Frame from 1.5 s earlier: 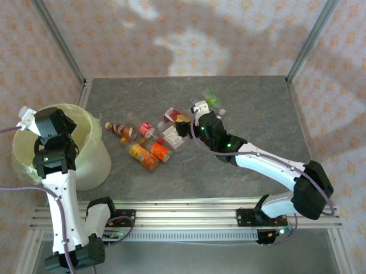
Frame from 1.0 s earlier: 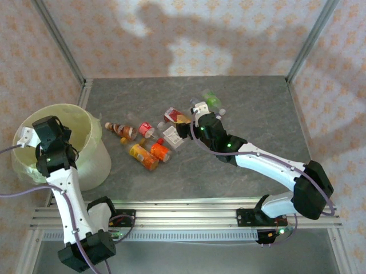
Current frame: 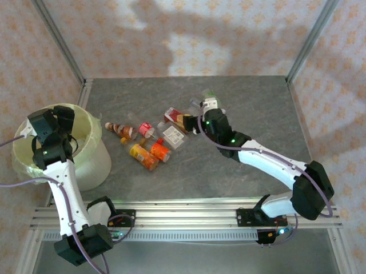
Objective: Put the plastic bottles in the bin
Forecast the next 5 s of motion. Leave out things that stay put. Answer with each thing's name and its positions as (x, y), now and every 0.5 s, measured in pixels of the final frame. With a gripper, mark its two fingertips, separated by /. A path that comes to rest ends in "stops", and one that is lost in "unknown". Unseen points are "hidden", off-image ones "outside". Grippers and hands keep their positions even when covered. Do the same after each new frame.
white bin with yellow liner: (62, 147) (71, 143) (79, 138) (86, 134) (86, 134) (74, 137) (66, 139) stops
bottle with white cap: (73, 146) (80, 142) (87, 139) (93, 136) hidden (72, 142) stops
green-label bottle: (213, 102) (213, 102) (213, 102) (213, 102) (214, 101) (220, 99) (216, 99) (201, 103) (182, 110) (178, 111) (170, 108)
robot's left gripper: (59, 134)/(64, 112) (89, 110)/(97, 91) (107, 104)/(119, 87) (111, 98)/(126, 84) (146, 102)/(166, 92) (123, 114)/(143, 103) (112, 118)/(132, 105) (148, 106)/(166, 98) (167, 105)/(184, 99) (171, 105)/(183, 101) (168, 102)/(178, 99)
robot's right gripper: (188, 115)/(208, 112) (209, 100)/(227, 101) (211, 97)/(228, 96) (209, 104)/(222, 101) (209, 106)/(220, 103) (217, 108)/(226, 106) (216, 104)/(226, 103) (196, 112)/(204, 109) (179, 120)/(186, 115) (175, 120)/(182, 115) (172, 121)/(182, 112)

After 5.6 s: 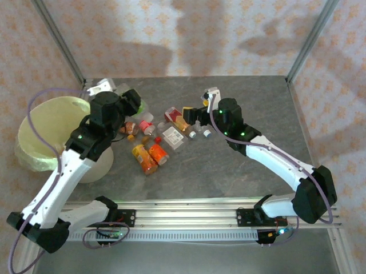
green-label bottle: (134, 102) (84, 99) hidden (55, 134) (68, 144) (71, 147) hidden hidden hidden (71, 147) (71, 147)
robot's left gripper: (124, 98)/(134, 92) (70, 98)/(82, 90) (24, 121)/(36, 109) (41, 140)/(49, 126) (45, 146)/(57, 125) (52, 127)/(63, 104) (94, 98)/(105, 80) (149, 99)/(166, 89) (171, 112)/(189, 104) (172, 117)/(190, 108) (174, 119)/(192, 110)
robot's right gripper: (185, 109)/(203, 102) (190, 113)/(210, 110) (190, 111)/(210, 108) (191, 112)/(210, 109) (191, 113)/(211, 109) (193, 112)/(213, 110) (208, 100)/(228, 101) (212, 112)/(228, 107) (212, 117)/(225, 109) (211, 120)/(221, 113) (215, 117)/(223, 113)

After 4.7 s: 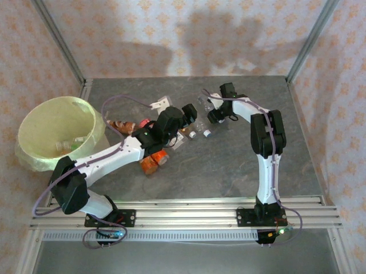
clear bottle with purple label: (210, 108) (211, 106) (212, 103) (198, 104) (195, 105) (194, 105) (186, 103) (148, 99) (110, 95) (65, 106) (58, 125)
robot's left gripper: (173, 117)/(190, 108) (175, 118)/(193, 109) (189, 110)/(208, 106) (188, 102)/(205, 98) (196, 100)/(204, 98) (196, 99)/(203, 98) (192, 100)/(199, 98) (165, 96)/(174, 95) (100, 86)/(111, 82) (38, 99)/(50, 90) (39, 120)/(50, 111)
robot's right gripper: (211, 119)/(219, 114) (219, 110)/(228, 107) (209, 120)/(217, 117) (198, 124)/(203, 120) (195, 125)/(200, 121) (195, 125)/(200, 120) (195, 122)/(203, 116) (198, 116)/(211, 109) (200, 114)/(216, 109) stops

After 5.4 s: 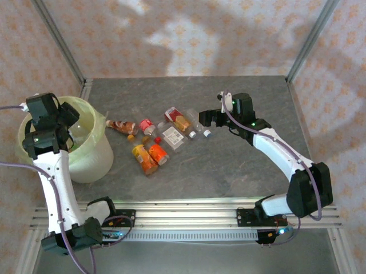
clear bottle with blue-white cap: (198, 122) (198, 122) (198, 122) (198, 122) (198, 122) (200, 122) (203, 121) (207, 120) (207, 118) (203, 117) (196, 116)
robot's left gripper: (53, 123)/(67, 111) (58, 123)/(75, 107) (89, 103)/(111, 91) (124, 98)/(148, 91) (133, 96)/(156, 89) (131, 101)/(154, 94) (130, 101)/(154, 94) (132, 102)/(155, 95) (148, 105)/(170, 99) (174, 103)/(192, 101) (187, 103)/(200, 102)
robot's right gripper: (200, 115)/(216, 112) (201, 114)/(218, 112) (208, 109)/(226, 110) (203, 116)/(220, 117) (198, 124)/(211, 123) (194, 126)/(206, 125) (196, 126)/(209, 125) (203, 127)/(213, 126) (202, 120)/(211, 118) (195, 121)/(203, 117) (188, 122)/(194, 116)

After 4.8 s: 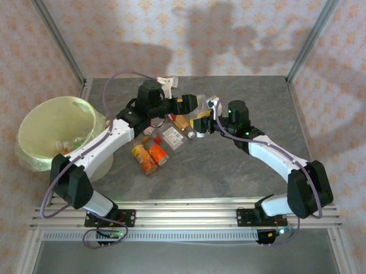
clear bottle with blue-white cap: (200, 115) (191, 116) (188, 117) (173, 114) (138, 107) (90, 98) hidden hidden hidden hidden (50, 139)
robot's left gripper: (183, 101)/(197, 100) (190, 102)/(200, 102) (191, 102)/(198, 102) (170, 99)/(180, 98) (129, 94)/(141, 91) (67, 87)/(80, 79) (13, 110)/(24, 98) (7, 125)/(22, 113) (15, 115)/(37, 100) (76, 88)/(102, 77) (134, 98)/(155, 89)
robot's right gripper: (191, 121)/(198, 116) (182, 124)/(187, 118) (179, 123)/(187, 116) (180, 120)/(192, 112) (185, 118)/(201, 111) (186, 118)/(202, 112) (186, 119)/(202, 112) (185, 118)/(201, 112) (185, 117)/(201, 111) (190, 111)/(208, 108) (200, 108)/(219, 108)

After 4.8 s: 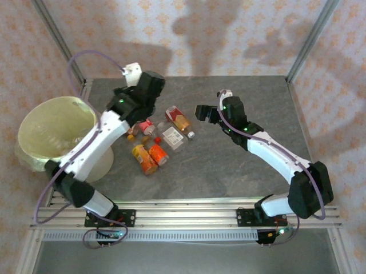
brown coffee bottle: (124, 127) (124, 127) (124, 127) hidden hidden hidden (137, 95) (101, 105) (66, 115) hidden hidden
red-label cola bottle: (146, 124) (146, 124) (146, 124) (148, 123) (150, 121) (152, 121) stops
yellow-label orange juice bottle: (143, 156) (143, 156) (143, 156) (142, 156) (138, 157) (134, 159) (130, 160) stops
robot's left gripper: (121, 89)/(145, 82) (133, 112)/(150, 100) (120, 124)/(132, 109) (125, 130)/(133, 118) (128, 130)/(135, 123) (138, 120)/(146, 114) (144, 100)/(155, 94) (101, 93)/(114, 84) (63, 127)/(73, 115) (67, 134)/(82, 114) (70, 132)/(87, 112)
robot's right gripper: (199, 107)/(218, 108) (204, 110)/(223, 110) (205, 112)/(225, 111) (207, 113)/(226, 112) (208, 115)/(228, 113) (207, 115)/(227, 114) (207, 117)/(227, 116) (206, 115)/(226, 115) (204, 115)/(223, 116) stops

